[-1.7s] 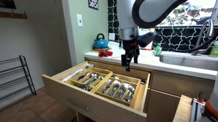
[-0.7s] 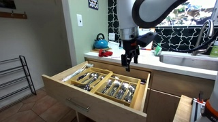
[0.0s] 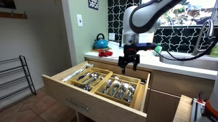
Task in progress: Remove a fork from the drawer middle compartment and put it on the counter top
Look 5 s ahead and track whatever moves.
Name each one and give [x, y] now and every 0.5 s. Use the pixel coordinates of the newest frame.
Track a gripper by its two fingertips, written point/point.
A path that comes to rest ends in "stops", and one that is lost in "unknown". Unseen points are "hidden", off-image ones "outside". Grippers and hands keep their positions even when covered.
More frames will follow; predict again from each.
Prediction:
gripper: [134, 70]/[124, 73] [135, 76]/[124, 76] [135, 73]/[124, 74] [132, 75]/[121, 74] [131, 75]/[120, 74] [128, 77]/[118, 76] [122, 81]/[117, 80] [116, 85]/[112, 84] [114, 88]/[109, 86] stops

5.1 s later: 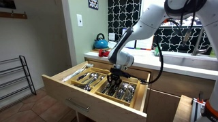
gripper: [112, 88]/[110, 87] [112, 88]/[110, 87] [112, 88]/[110, 87] [112, 86]/[110, 86] [114, 84]/[112, 83] [116, 83]/[112, 83] [116, 83]/[109, 83] [114, 84]/[109, 84] [113, 85]/[110, 85] stops

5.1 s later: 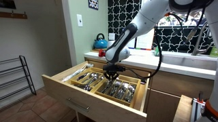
silver fork: [107, 87] [107, 87] [107, 87] [107, 87] [108, 87] [108, 87] [107, 86] [112, 82] [125, 70] [135, 59] [141, 54]
gripper: [112, 83]/[110, 83] [112, 81]/[111, 81] [116, 82]/[112, 82] [117, 82]/[110, 82] [115, 82]/[110, 82] [111, 82]/[110, 82] [110, 81]/[109, 81] [113, 77]/[113, 77] [123, 64]/[122, 64] [133, 51]/[133, 51] [134, 51]/[133, 51]

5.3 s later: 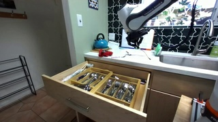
silver fork: [144, 52] [140, 49] [136, 46] [135, 48] [136, 51] [136, 54] [136, 56] stops
gripper: [138, 48]/[138, 48] [136, 45]/[135, 45] [129, 45]/[128, 45] [128, 46]/[128, 46] [128, 52]/[128, 52] [129, 52]/[129, 52] [128, 53]/[128, 53] [129, 52]/[128, 53] [130, 51]/[129, 54] [130, 50]/[127, 56] [132, 48]/[128, 55]

